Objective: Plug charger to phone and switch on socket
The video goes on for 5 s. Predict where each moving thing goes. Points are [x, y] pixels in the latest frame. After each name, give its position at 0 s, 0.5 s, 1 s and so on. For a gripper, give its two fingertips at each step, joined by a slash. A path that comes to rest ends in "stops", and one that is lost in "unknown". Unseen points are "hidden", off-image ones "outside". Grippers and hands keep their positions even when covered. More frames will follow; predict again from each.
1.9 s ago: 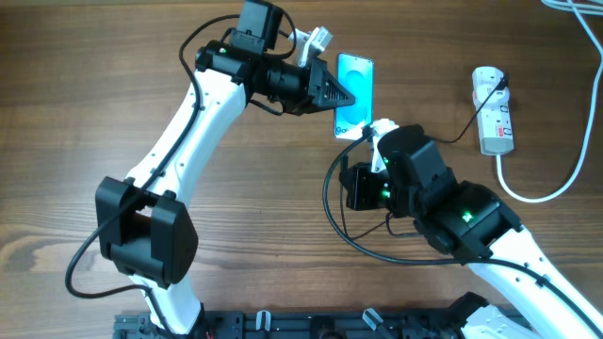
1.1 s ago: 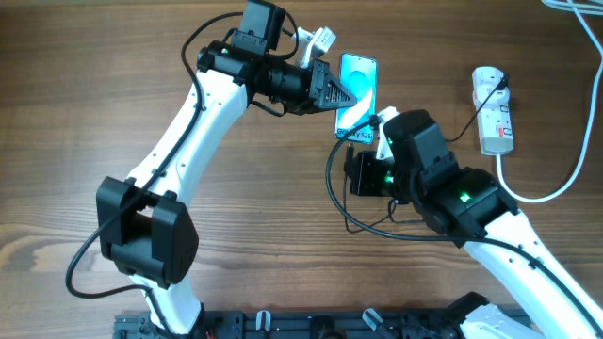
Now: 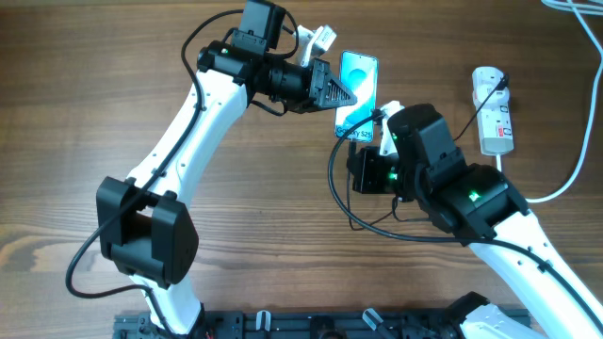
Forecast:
blue-screen smartphone: [357, 96] [357, 95] [359, 94] [359, 94] [359, 94] [358, 94] [348, 84] [342, 78] [348, 79] [357, 82] [367, 86]
robot's left gripper: [354, 100]/[355, 100] [355, 99]/[355, 99] [356, 98]/[356, 98] [356, 98]/[356, 98] [356, 98]/[356, 98] [356, 98]/[356, 98] [344, 86]/[344, 86] [338, 81]/[338, 81] [332, 83]/[333, 83] [339, 85]/[339, 85] [366, 93]/[367, 93]
robot's right gripper: [350, 162]/[351, 162] [351, 166]/[352, 166] [351, 166]/[352, 166] [352, 166]/[352, 166] [351, 163]/[352, 163] [351, 163]/[352, 163] [343, 160]/[344, 160] [339, 153]/[340, 153] [338, 154]/[339, 154] [342, 163]/[342, 163] [359, 169]/[359, 169]

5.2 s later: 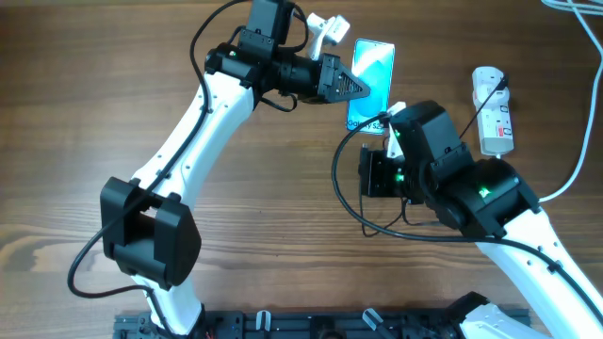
blue-screen smartphone: [370, 87] [372, 89] [370, 88] [370, 88] [369, 87] [365, 88] [364, 90] [359, 99] [348, 112] [340, 111] [332, 110]
robot's left gripper: [367, 92]/[367, 91] [369, 94]/[369, 94] [366, 92]/[366, 92] [366, 93]/[366, 93] [365, 92]/[365, 92] [360, 91]/[361, 91] [361, 95]/[362, 95] [360, 95]/[360, 95] [353, 119]/[353, 119] [352, 115]/[352, 116] [331, 112]/[331, 112]
robot's right gripper: [363, 168]/[363, 168] [360, 162]/[360, 162] [359, 160]/[360, 161] [360, 157]/[361, 157] [360, 155]/[360, 155] [357, 151]/[357, 151] [358, 138]/[364, 138] [353, 153]/[405, 155] [384, 145]/[435, 159] [391, 150]/[441, 164] [386, 156]/[434, 169]

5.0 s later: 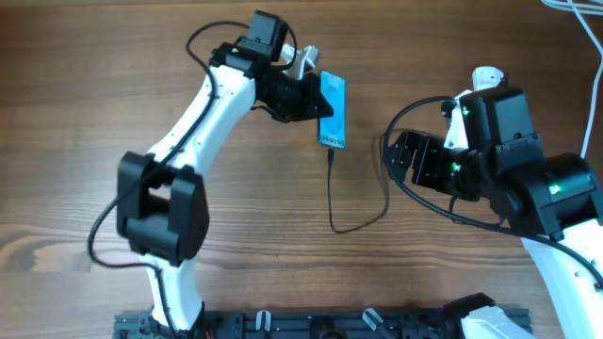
blue-screen smartphone: [332, 110] [326, 121] [321, 130] [318, 135] stops
robot's left gripper: [331, 112]/[331, 112] [323, 129]/[324, 129] [321, 135]/[322, 135] [312, 136]/[321, 134] [294, 144]/[314, 141] [215, 78]/[263, 63] [191, 73]/[244, 55] stops
robot's right gripper: [386, 156]/[434, 169] [381, 157]/[429, 171] [377, 156]/[424, 171] [377, 157]/[424, 171] [381, 162]/[429, 177] [438, 121]/[490, 141] [546, 85]/[588, 119] [536, 105]/[571, 136] [515, 107]/[547, 137] [510, 109]/[541, 139] [508, 107]/[537, 137]

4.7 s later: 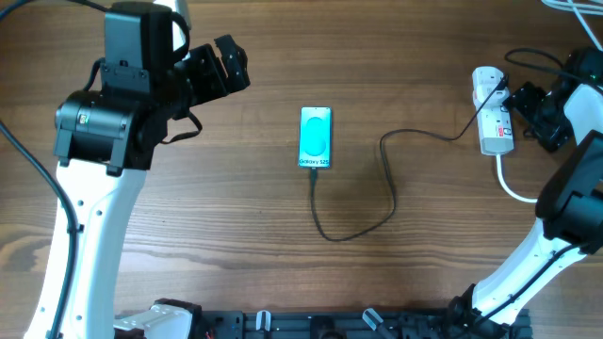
robot's right gripper: [510, 109]/[541, 139] [505, 108]/[535, 138] [502, 124]/[530, 156] [536, 113]/[574, 152] [502, 142]/[543, 173] [480, 163]/[516, 198] [433, 128]/[479, 135] [431, 154]/[484, 148] [429, 173]/[481, 165] [423, 177]/[472, 170] [427, 176]/[480, 170]

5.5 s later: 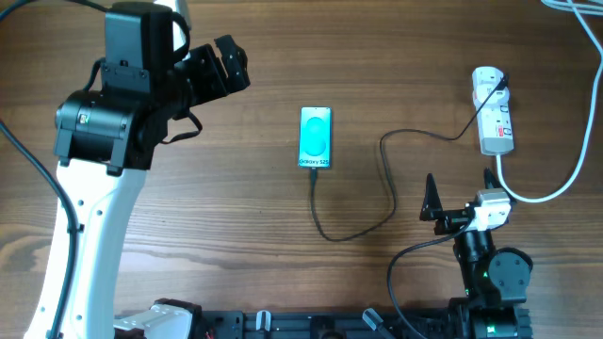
robot's left gripper: [191, 74]/[244, 56] [191, 74]/[244, 56] [191, 74]/[244, 56] [179, 99]/[234, 89] [175, 136]/[226, 145] [178, 153]/[228, 166] [169, 174]/[219, 180] [166, 175]/[217, 180] [165, 174]/[216, 181] [164, 167]/[216, 176] [162, 170]/[212, 174]

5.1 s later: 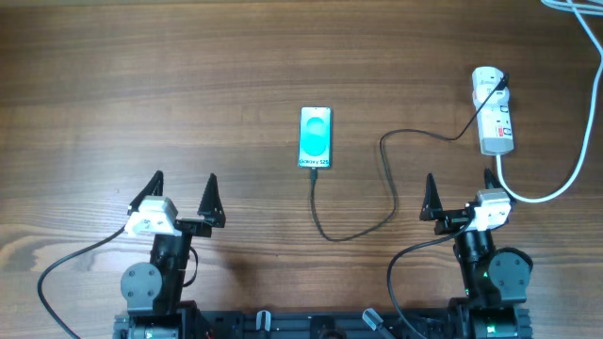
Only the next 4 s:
robot's left gripper: [162, 172]/[212, 175] [160, 179]/[211, 181] [152, 182]/[203, 179] stops

